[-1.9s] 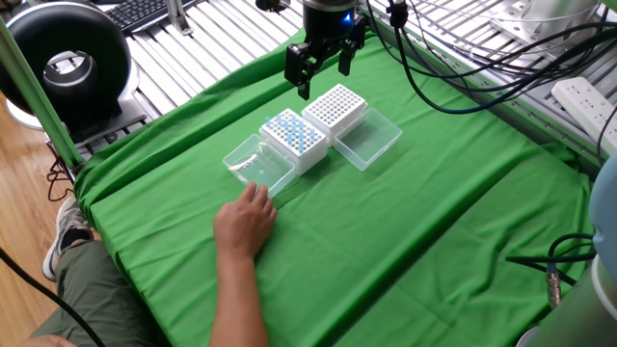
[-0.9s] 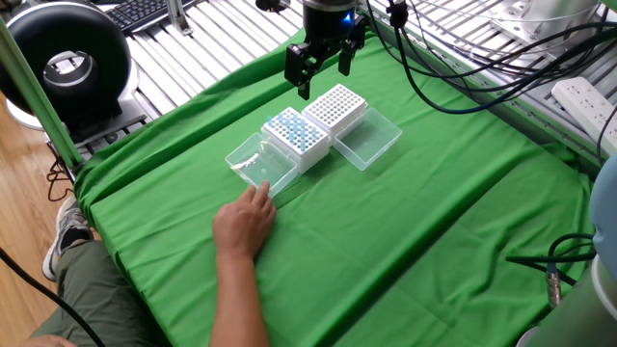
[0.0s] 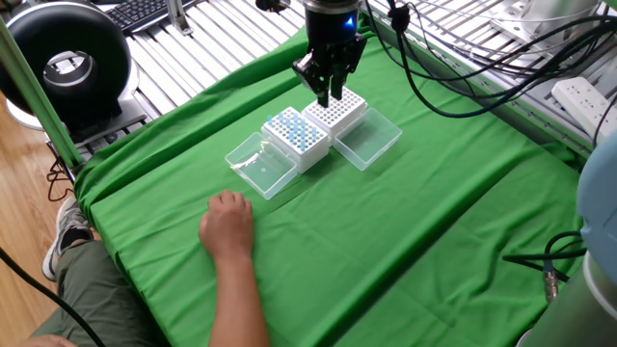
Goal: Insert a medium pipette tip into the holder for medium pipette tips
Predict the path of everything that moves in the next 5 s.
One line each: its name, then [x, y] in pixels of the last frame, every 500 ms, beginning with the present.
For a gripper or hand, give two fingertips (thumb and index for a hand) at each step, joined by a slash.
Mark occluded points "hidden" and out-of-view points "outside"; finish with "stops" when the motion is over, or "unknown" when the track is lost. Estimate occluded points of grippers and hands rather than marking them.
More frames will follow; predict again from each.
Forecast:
white pipette tip box with clear lid and blue tips: [279, 151] [279, 151] [279, 151] [286, 162] [293, 172] [308, 187] [345, 219] [358, 235] stops
blue pipette tip: [304, 146] [304, 146] [304, 146] [308, 160] [312, 174] [323, 194] [353, 233] [360, 248] stops
blue pipette tip: [315, 134] [315, 134] [315, 134] [322, 151] [329, 168] [343, 192] [378, 234] [386, 253] stops
human hand on the right: [213, 207]/[214, 197] [213, 207]/[214, 197] [214, 205]/[217, 194] [227, 206]/[232, 196] [240, 206]/[247, 198] [257, 209]/[266, 203] [287, 223]/[295, 220] [299, 230]/[307, 225] [301, 228]/[307, 214] stops
gripper: [329, 102]/[329, 102] [330, 105]/[331, 105] [321, 108]/[331, 102] [309, 113]/[319, 106] [304, 117]/[313, 110] [303, 120]/[312, 114] [303, 121]/[312, 114] [301, 120]/[312, 113] [299, 124]/[310, 116] [294, 119]/[306, 111] [294, 117]/[308, 108]

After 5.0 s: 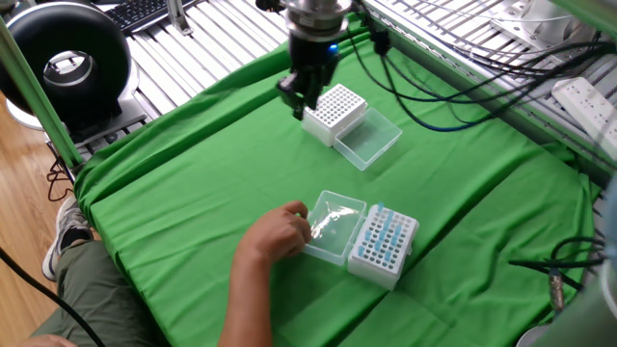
white pipette tip box with clear lid and blue tips: [361, 238] [301, 177] [293, 164] stops
blue pipette tip: [362, 252] [322, 175] [317, 162] stops
blue pipette tip: [388, 256] [338, 167] [331, 151] [332, 151] [332, 151] [332, 151] [331, 151] [329, 151] [328, 150] hidden hidden
human hand on the right: [301, 227]/[307, 210] [258, 206]/[267, 194] stops
gripper: [295, 118]/[309, 108] [329, 136]/[344, 124] [342, 143]/[357, 130] [341, 141]/[355, 129] [343, 145]/[357, 131] [327, 151]/[341, 138] [313, 157]/[327, 144] [310, 161]/[324, 148] [308, 163]/[321, 151] [307, 165]/[321, 153] [316, 172]/[329, 159]

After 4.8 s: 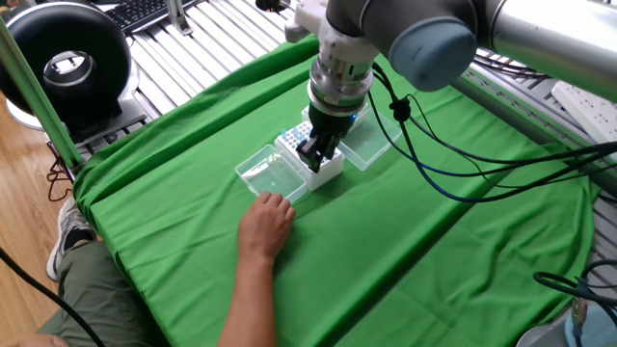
white pipette tip box with clear lid and blue tips: [290, 163] [294, 166] [297, 169] [300, 172] [301, 172] [302, 172] [304, 173] [307, 174] [298, 168] [285, 162] [282, 159]
blue pipette tip: [314, 163] [318, 166] [322, 170] [325, 173] [327, 174] [328, 176] [330, 176] [334, 173] [337, 158] [340, 133] [343, 121]
blue pipette tip: hidden hidden hidden hidden hidden hidden hidden [348, 165] [336, 156] [322, 149] [318, 144]
human hand on the right: [256, 202]/[266, 193] [260, 204]/[271, 194] [264, 206]/[276, 195] [267, 207]/[280, 196] [268, 207]/[281, 196] [269, 207]/[283, 197] [269, 207]/[284, 197] [271, 207]/[285, 197] [265, 206]/[275, 195] [255, 205]/[262, 193] [256, 203]/[265, 191]
gripper: [311, 168]/[325, 156] [320, 174]/[333, 162] [320, 174]/[332, 163] [320, 176]/[332, 164] [321, 177]/[331, 168] [322, 179]/[328, 173] [328, 176]/[328, 176] [333, 173]/[333, 173] [335, 152]/[335, 151] [339, 124]/[339, 124] [340, 110]/[341, 109]

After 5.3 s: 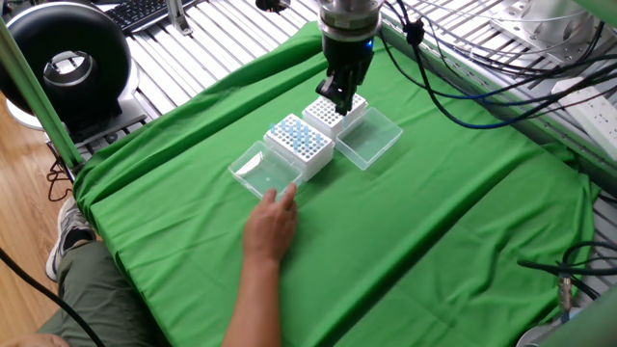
blue pipette tip: [344, 120] [345, 111] [344, 104] [343, 97] [343, 86] [341, 71] [336, 70] [339, 74] stops
gripper: [343, 111]/[343, 111] [343, 102]/[344, 102] [336, 84]/[336, 84] [340, 89]/[341, 89] [343, 78]/[343, 77] [341, 64]/[341, 64] [336, 62]/[336, 62] [337, 65]/[337, 65] [338, 70]/[338, 70] stops

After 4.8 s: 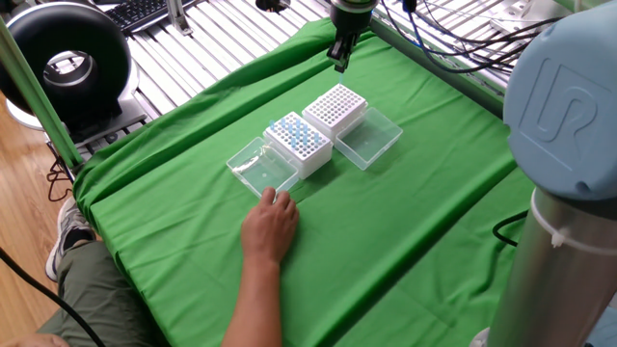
gripper: [340, 70]/[340, 70] [339, 70]/[339, 70] [338, 70]/[338, 70] [339, 71]/[339, 70] [340, 70]/[340, 70] [340, 71]/[340, 70] [340, 72]/[340, 72] [337, 80]/[343, 70] [340, 84]/[346, 72] [330, 98]/[339, 88] [315, 115]/[324, 107]

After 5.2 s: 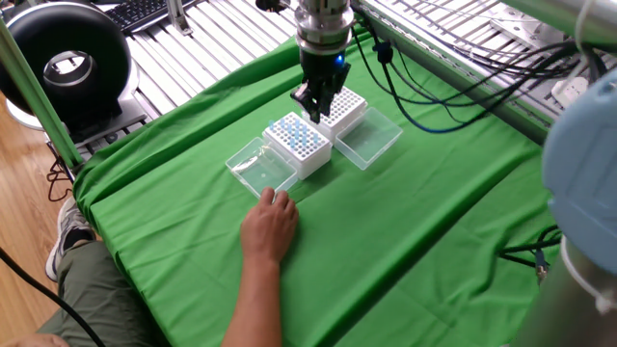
blue pipette tip: [316, 138] [315, 138] hidden hidden hidden hidden [317, 142] [318, 127] [321, 104] [324, 93] [328, 81]
gripper: [315, 122]/[325, 114] [315, 136]/[326, 128] [314, 144]/[325, 137] [313, 146]/[323, 140] [313, 145]/[321, 140] [317, 140]/[318, 140] [317, 137]/[317, 137] [318, 120]/[319, 120] [321, 90]/[322, 90] [324, 64]/[325, 64] [326, 61]/[326, 61]

